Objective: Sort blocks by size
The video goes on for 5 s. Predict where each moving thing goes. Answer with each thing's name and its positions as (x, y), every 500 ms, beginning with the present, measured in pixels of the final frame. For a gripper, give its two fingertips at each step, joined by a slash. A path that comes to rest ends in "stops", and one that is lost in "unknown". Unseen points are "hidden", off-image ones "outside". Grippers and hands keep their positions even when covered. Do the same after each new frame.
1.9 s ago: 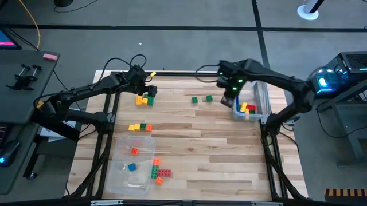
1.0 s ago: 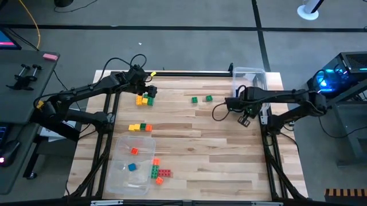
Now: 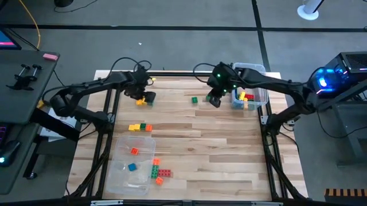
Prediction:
long yellow block: (139, 100) (139, 100) (139, 100) (142, 97) (159, 84) (184, 77) (226, 85) (240, 84) (245, 85) stops
robot's left gripper: (143, 99)/(151, 101) (134, 95)/(143, 95) (133, 97)/(142, 97) (135, 100)/(142, 100) (140, 85)/(143, 85) (188, 81)/(190, 82) (232, 81)/(234, 83) (238, 79)/(241, 82) (238, 75)/(241, 83) (199, 70)/(199, 70) (207, 57)/(207, 57)
robot's right gripper: (208, 96)/(208, 96) (208, 95)/(208, 95) (205, 94)/(205, 94) (205, 94)/(205, 94) (205, 85)/(205, 85) (211, 58)/(211, 58) (210, 51)/(210, 51) (210, 51)/(210, 51) (210, 49)/(210, 49) (233, 65)/(233, 65) (239, 77)/(239, 77)

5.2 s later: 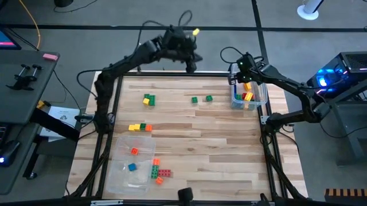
small clear plastic bin: (248, 86) (248, 86) (244, 86) (241, 87) stops
long yellow block: (247, 85) (247, 85) (243, 85) (240, 86) stops
robot's left gripper: (202, 60)/(202, 60) (173, 68)/(173, 68) (171, 70)/(171, 70) (170, 75)/(170, 75) (170, 75)/(170, 75) (161, 75)/(162, 75) (154, 96)/(161, 98) (170, 115)/(167, 125) (178, 128)/(177, 139) (185, 156)/(184, 168) (171, 174)/(170, 185)
robot's right gripper: (238, 78)/(238, 78) (235, 79)/(235, 79) (227, 81)/(227, 81) (234, 91)/(234, 91) (225, 95)/(225, 95) (230, 84)/(230, 84) (230, 81)/(230, 81) (225, 80)/(225, 80) (216, 94)/(216, 94) (218, 112)/(218, 112) (218, 111)/(218, 111)

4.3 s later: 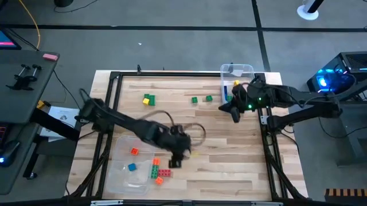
long red block: (165, 173) hidden hidden hidden hidden hidden (226, 90) (230, 92) hidden hidden hidden
robot's left gripper: (186, 144)/(186, 156) (175, 171)/(173, 183) (167, 166)/(167, 177) (166, 167)/(166, 176) (184, 153)/(184, 156) (223, 96)/(225, 99) (228, 82)/(230, 84) (234, 76)/(237, 82) (209, 94)/(211, 102) (178, 127)/(178, 130) (171, 143)/(171, 143)
robot's right gripper: (219, 108)/(219, 108) (218, 112)/(218, 112) (218, 111)/(218, 111) (218, 111)/(218, 111) (216, 106)/(216, 106) (219, 84)/(219, 84) (219, 78)/(219, 78) (218, 75)/(218, 75) (219, 70)/(219, 70) (217, 73)/(217, 73) (215, 79)/(215, 79)

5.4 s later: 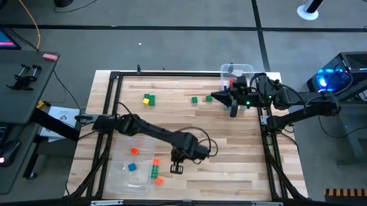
large clear plastic bin: (131, 165) (131, 165) (131, 165) (129, 164) (126, 164) (123, 164) stops
long green block: (155, 171) (155, 171) (155, 171) (153, 171) (150, 171) (147, 171) (147, 171) (145, 171) (149, 173) (168, 166) (173, 164)
small orange block: (134, 151) (134, 151) (134, 151) (133, 151) (131, 151) (129, 151) (129, 151) (126, 150) stops
small blue block: (132, 167) (132, 167) (132, 167) (130, 167) (127, 166) (125, 166) stops
robot's left gripper: (175, 159)/(175, 159) (162, 166)/(162, 166) (157, 170)/(157, 170) (157, 170)/(157, 170) (150, 168)/(150, 168) (166, 167)/(166, 167) (156, 168)/(156, 168) (144, 164)/(144, 164) (148, 170)/(148, 170) (174, 163)/(174, 163) (180, 155)/(180, 155)
robot's right gripper: (211, 94)/(211, 94) (204, 106)/(204, 106) (203, 108)/(203, 108) (204, 109)/(204, 109) stops

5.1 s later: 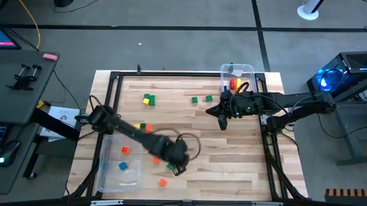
long green block: (173, 164) hidden hidden hidden (216, 104) (229, 77) (230, 84) (231, 90) (232, 96) stops
robot's left gripper: (178, 157)/(178, 157) (171, 159)/(177, 166) (169, 160)/(178, 168) (177, 152)/(179, 155) (215, 103)/(217, 106) (229, 77)/(231, 80) (231, 77)/(235, 82) (198, 81)/(201, 87) (156, 96)/(163, 97) (154, 99)/(155, 99) (151, 98)/(151, 98)
robot's right gripper: (206, 111)/(206, 111) (206, 111)/(206, 111) (207, 112)/(207, 112) (205, 109)/(205, 109) (217, 95)/(217, 95) (216, 80)/(216, 80) (216, 70)/(216, 70) (217, 61)/(217, 61) (209, 67)/(209, 67) (204, 70)/(204, 70) (204, 70)/(204, 70)

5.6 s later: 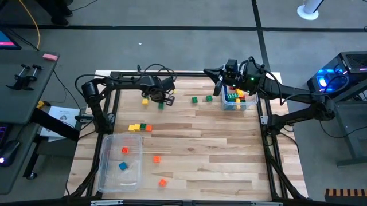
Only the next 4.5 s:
long green block: (161, 104) (161, 104) (161, 104) (165, 102) (192, 89) (221, 84) (229, 93) stops
robot's left gripper: (160, 100)/(160, 100) (158, 101)/(161, 102) (158, 100)/(166, 102) (159, 104)/(166, 104) (194, 75)/(196, 76) (229, 78)/(231, 79) (221, 76)/(226, 81) (178, 70)/(184, 75) (160, 74)/(162, 76) (161, 74)/(161, 79)
robot's right gripper: (204, 70)/(204, 70) (204, 70)/(204, 70) (205, 68)/(205, 68) (205, 69)/(205, 69) (211, 66)/(211, 66) (212, 63)/(212, 63) (213, 62)/(213, 62) (211, 64)/(212, 62) (195, 93)/(197, 84) (193, 105)/(192, 96)

